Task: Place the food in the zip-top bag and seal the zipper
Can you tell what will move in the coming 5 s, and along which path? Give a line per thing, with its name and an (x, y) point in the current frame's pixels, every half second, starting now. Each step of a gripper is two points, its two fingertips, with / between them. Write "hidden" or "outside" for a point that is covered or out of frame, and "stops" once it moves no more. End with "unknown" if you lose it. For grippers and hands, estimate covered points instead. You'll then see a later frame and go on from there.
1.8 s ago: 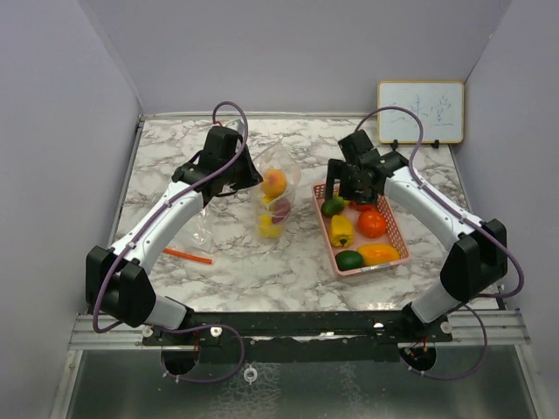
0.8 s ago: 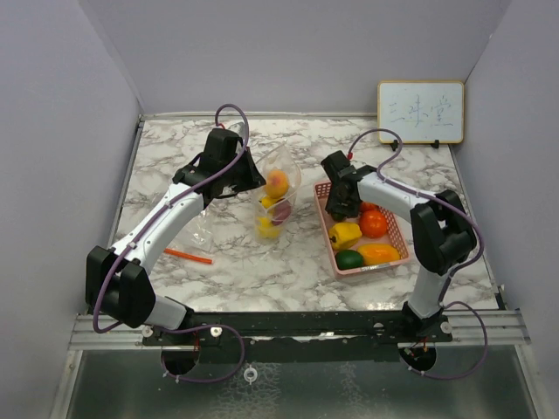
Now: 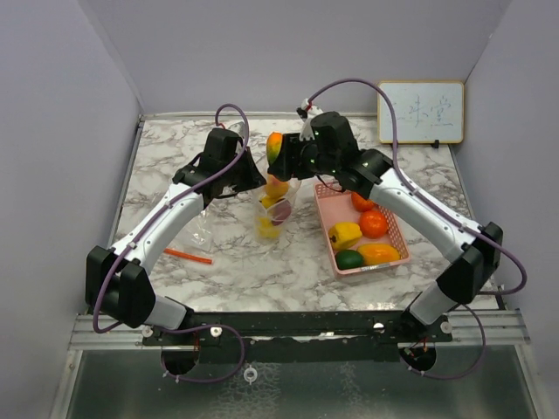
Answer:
polka-dot zip-top bag: (277, 194) (276, 194) (276, 195) (276, 195) (276, 195) (276, 195) (277, 194) (277, 193) (276, 193) (292, 186) (303, 188)
green-orange mango: (275, 148) (275, 174) (275, 197) (275, 197) (275, 197) (276, 197) (277, 196) (277, 196) (277, 197) (288, 190) (296, 196)
orange peach: (276, 184) (276, 183) (277, 182) (277, 182) (278, 182) (278, 181) (279, 181) (279, 180) (279, 179) (289, 174) (295, 175)
yellow lemon: (269, 228) (268, 228) (266, 229) (266, 229) (266, 229) (267, 229) (267, 229) (268, 228) (268, 227) (276, 217) (279, 215)
robot's left gripper: (266, 182)/(266, 182) (265, 182)/(265, 182) (266, 184)/(266, 184) (266, 184)/(266, 184) (266, 184)/(266, 184) (268, 183)/(268, 183) (270, 182)/(270, 182) (271, 182)/(271, 182) (258, 174)/(281, 173) (216, 157)/(248, 177) (224, 157)/(252, 176)
robot's right gripper: (272, 169)/(287, 166) (288, 169)/(321, 167) (338, 211)/(371, 217) (333, 218)/(365, 225) (336, 233)/(367, 239) (310, 164)/(338, 171) (278, 128)/(298, 134) (275, 148)/(284, 151) (284, 142)/(287, 142) (281, 130)/(284, 129) (328, 140)/(355, 147)

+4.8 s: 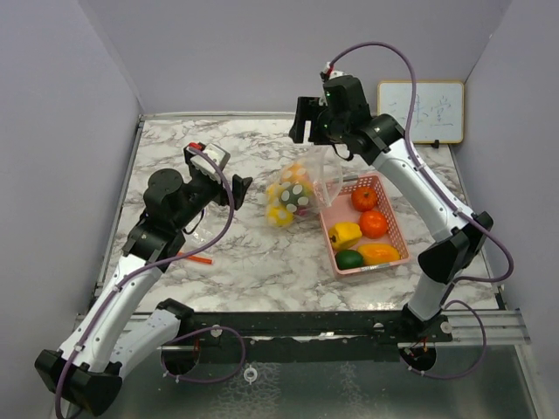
polka-dot zip-top bag: (303, 188) (303, 188) (303, 188) (298, 191) (303, 168) (305, 189) (306, 197) (305, 200) (298, 201) (279, 205) (281, 208)
green-orange mango: (296, 196) (296, 196) (296, 196) (292, 199) (305, 178) (308, 205) (309, 210) (310, 209) (305, 206) (289, 208) (291, 211)
orange peach: (295, 175) (295, 175) (295, 175) (292, 179) (282, 158) (273, 189) (271, 201) (272, 201) (268, 203) (257, 213) (258, 216)
yellow lemon: (279, 215) (279, 215) (279, 215) (275, 219) (282, 184) (280, 214) (280, 223) (282, 223) (278, 223) (267, 230) (269, 233)
robot's left gripper: (223, 159)/(252, 178) (226, 158)/(254, 177) (230, 160)/(257, 178) (231, 160)/(257, 179) (239, 134)/(261, 159) (259, 144)/(273, 174) (278, 149)/(288, 174) (295, 155)/(297, 163) (295, 161)/(295, 161) (283, 175)/(283, 175) (283, 179)/(283, 179)
robot's right gripper: (292, 133)/(318, 133) (330, 150)/(355, 157) (317, 141)/(340, 151) (321, 158)/(322, 158) (303, 139)/(304, 139) (300, 159)/(300, 158) (298, 169)/(298, 168) (298, 172)/(297, 171) (298, 171)/(298, 168) (293, 169)/(293, 161) (286, 172)/(283, 163)

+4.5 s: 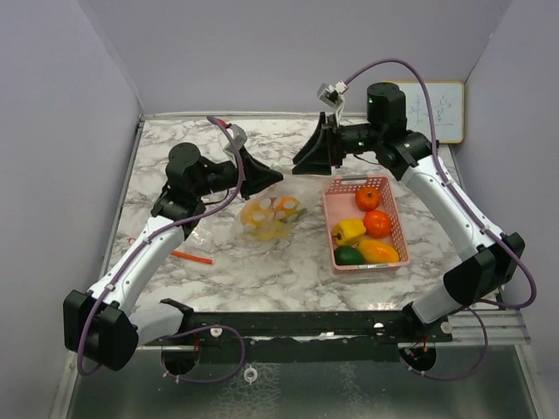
polka-dot zip-top bag: (279, 205) (281, 208) (283, 211) (281, 211) (277, 206) (269, 196) (260, 186) (252, 176) (246, 171) (242, 169) (242, 167)
green-orange mango: (289, 208) (291, 211) (293, 215) (291, 217) (286, 216) (281, 205) (273, 191) (264, 177) (251, 169) (234, 164) (230, 162)
orange peach: (257, 213) (258, 216) (259, 219) (257, 219) (252, 213) (248, 197) (241, 191) (233, 184) (234, 182) (241, 182) (244, 183)
yellow lemon: (267, 230) (269, 233) (271, 236) (270, 236) (265, 231) (258, 217) (254, 208) (250, 200) (252, 190) (258, 179) (261, 173)
robot's left gripper: (283, 175)/(283, 175) (283, 179)/(283, 179) (282, 180)/(282, 180) (281, 182)/(281, 182) (266, 172)/(266, 172) (246, 155)/(246, 155) (246, 143)/(246, 143) (221, 114)/(247, 111) (147, 145)/(181, 132) (131, 172)/(166, 156) (134, 175)/(169, 161)
robot's right gripper: (293, 170)/(293, 161) (285, 172)/(283, 163) (269, 176)/(268, 171) (270, 174)/(270, 173) (295, 180)/(296, 179) (321, 187)/(323, 186) (326, 166)/(346, 160) (305, 160)/(328, 153) (225, 219)/(245, 207) (186, 234)/(207, 225) (186, 230)/(206, 220)

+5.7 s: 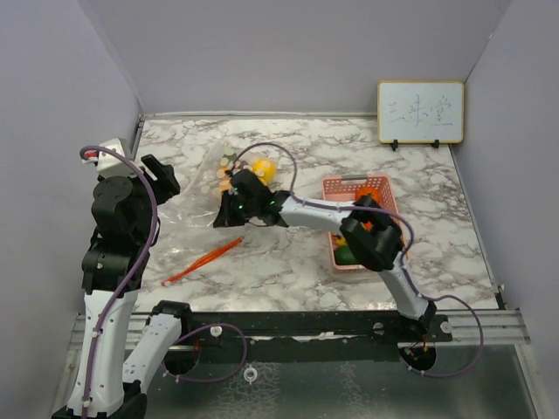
polka-dot zip-top bag: (241, 169) (281, 158) stops
clear bag with orange zipper: (195, 238) (259, 170) (262, 178) (261, 177) (261, 177) (262, 177) (263, 173) (265, 168) (270, 179) (266, 197) (272, 197)
green-orange mango: (230, 162) (264, 163) stops
orange peach: (232, 184) (296, 173) (296, 173) (296, 173) (296, 173) (296, 173) (296, 173) (296, 173) (296, 173) hidden hidden
yellow lemon: (264, 170) (289, 139) (289, 139) (289, 139) (289, 139) (289, 139) (289, 139) (289, 139) (289, 139) hidden (289, 139)
robot's left gripper: (147, 173)/(171, 165) (205, 155)/(214, 155) (225, 179)/(231, 176) (230, 184)/(233, 174) (235, 180)/(238, 170) (234, 166)/(235, 157) (237, 164)/(238, 157) (246, 149)/(246, 149) (254, 172)/(254, 172) (258, 178)/(258, 178) (263, 178)/(263, 178)
robot's right gripper: (215, 224)/(216, 224) (275, 167)/(275, 168) (276, 162)/(277, 163) (276, 159)/(277, 160) (279, 154)/(279, 155) (281, 159)/(281, 160) (281, 160)/(281, 161) (286, 165)/(291, 173) (270, 169)/(288, 156) (262, 195)/(280, 180) (257, 204)/(276, 191)

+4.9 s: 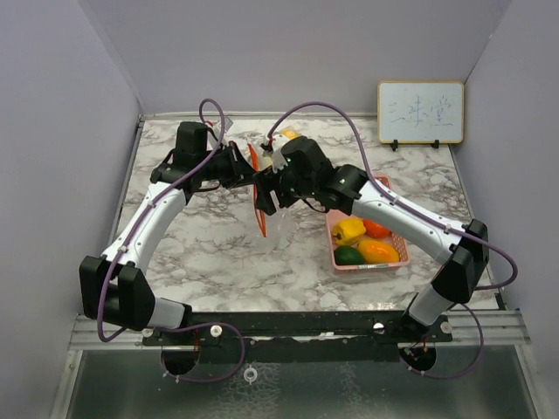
clear bag with orange zipper: (273, 197) (265, 199) (267, 197) (265, 191) (268, 195) (265, 204) (260, 211) (263, 211) (269, 212) stops
robot's left gripper: (263, 178)/(263, 178) (264, 179)/(264, 179) (254, 190)/(266, 186) (254, 189)/(265, 184) (259, 186)/(259, 186) (245, 200)/(245, 200) (245, 206)/(245, 206) (252, 206)/(252, 206) (267, 206)/(267, 206) stops
robot's right gripper: (257, 204)/(276, 191) (276, 193)/(277, 192) (281, 187)/(283, 187) (274, 187)/(275, 187) (280, 184)/(282, 184) (299, 191)/(318, 187) (314, 187)/(343, 185) (336, 212)/(368, 217) (340, 222)/(370, 230) (333, 217)/(361, 229) (330, 200)/(358, 215)

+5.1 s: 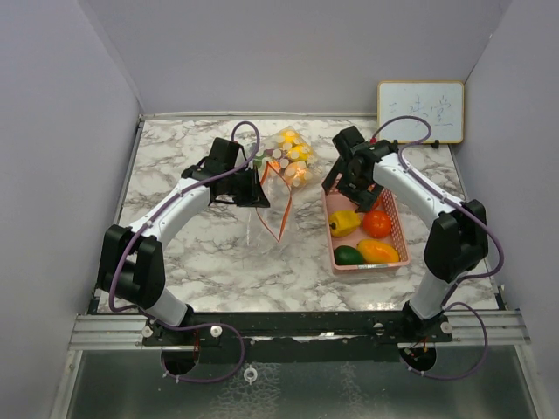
clear bag with orange zipper: (271, 212) (270, 214) (268, 215) (268, 216) (267, 217) (266, 221) (270, 226) (275, 224) stops
yellow bell pepper: (344, 223) (343, 223) (343, 222) (316, 207) (271, 193) (278, 200) (281, 223) (281, 232) stops
robot's left gripper: (270, 205)/(270, 205) (270, 207)/(270, 207) (269, 210)/(269, 210) (269, 210)/(269, 210) (267, 208)/(267, 208) (269, 207)/(269, 207) (272, 215)/(272, 215) (276, 214)/(276, 214) stops
robot's right gripper: (329, 194)/(357, 211) (331, 216)/(357, 235) (335, 223)/(351, 232) (322, 194)/(339, 200) (251, 192)/(263, 189) (274, 208)/(290, 207) (272, 206)/(301, 202) (317, 188)/(349, 190) (342, 192)/(373, 192) (349, 192)/(374, 192) (348, 197)/(370, 198)

